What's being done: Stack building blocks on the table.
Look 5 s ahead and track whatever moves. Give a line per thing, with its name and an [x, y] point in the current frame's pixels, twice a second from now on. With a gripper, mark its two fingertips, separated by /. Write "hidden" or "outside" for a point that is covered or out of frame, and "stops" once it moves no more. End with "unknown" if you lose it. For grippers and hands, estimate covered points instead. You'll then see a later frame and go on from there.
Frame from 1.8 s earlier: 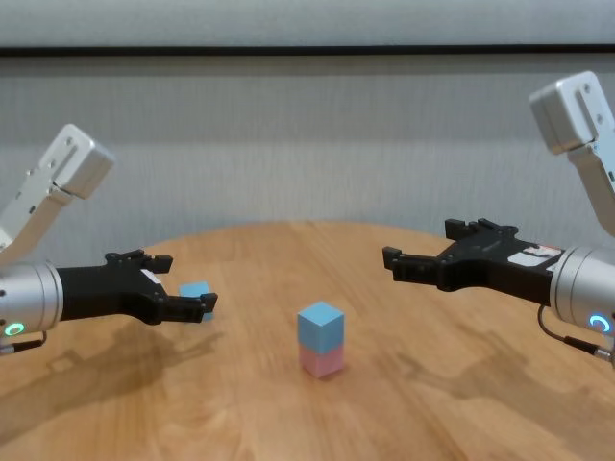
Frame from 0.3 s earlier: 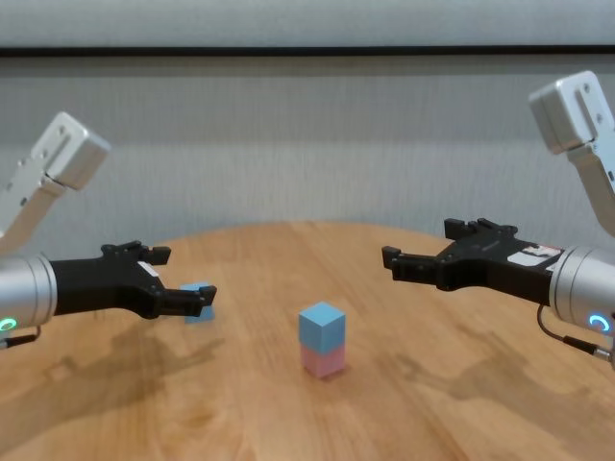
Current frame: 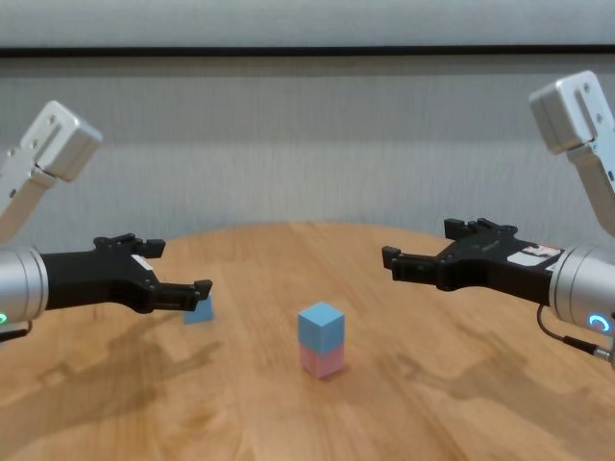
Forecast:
robot's left gripper: [165, 242]/[208, 279] [162, 252]/[207, 288] [160, 261]/[208, 292] [159, 271]/[208, 299] [160, 277]/[209, 302] [160, 274]/[209, 299] [163, 275]/[213, 299] [171, 279]/[220, 302] [172, 280]/[221, 303] [172, 280]/[220, 303] [178, 282]/[215, 299]

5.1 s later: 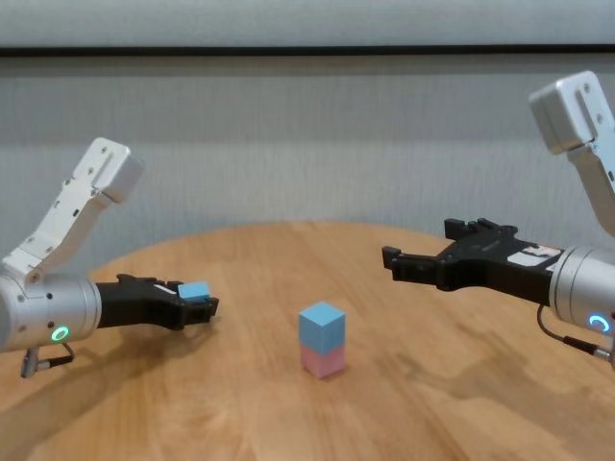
light blue cube: [195, 301] [195, 301] [195, 301] [191, 288] [187, 276] [185, 265] [193, 262] [207, 259] [245, 258] [276, 265] [301, 273]
robot's left gripper: [179, 283]/[214, 299] [183, 284]/[210, 297] [183, 284]/[210, 297] [182, 284]/[210, 297] [179, 272]/[207, 285] [171, 247]/[200, 262] [177, 236]/[205, 254] [200, 236]/[227, 256] [235, 234]/[261, 256] [268, 238]/[295, 261] [294, 245]/[321, 268]

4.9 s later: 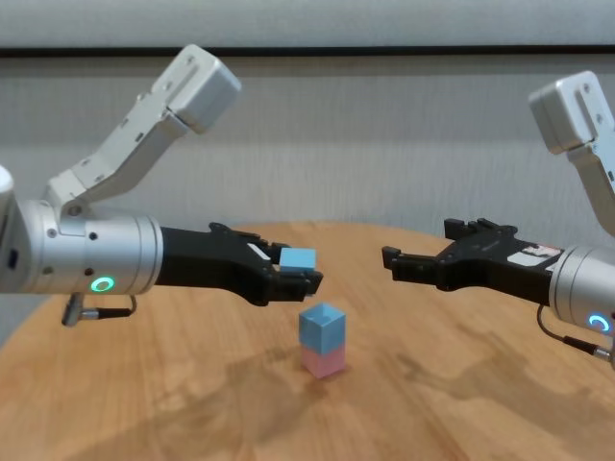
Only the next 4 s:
light blue cube: [297, 272] [315, 276] [315, 290] [321, 290] [324, 294] stops
robot's left gripper: [289, 244]/[316, 268] [306, 250]/[333, 273] [310, 261]/[337, 284] [314, 265]/[341, 288] [317, 267]/[344, 289] [317, 266]/[345, 289] [313, 258]/[352, 290] [295, 231]/[344, 268] [257, 210]/[308, 245]

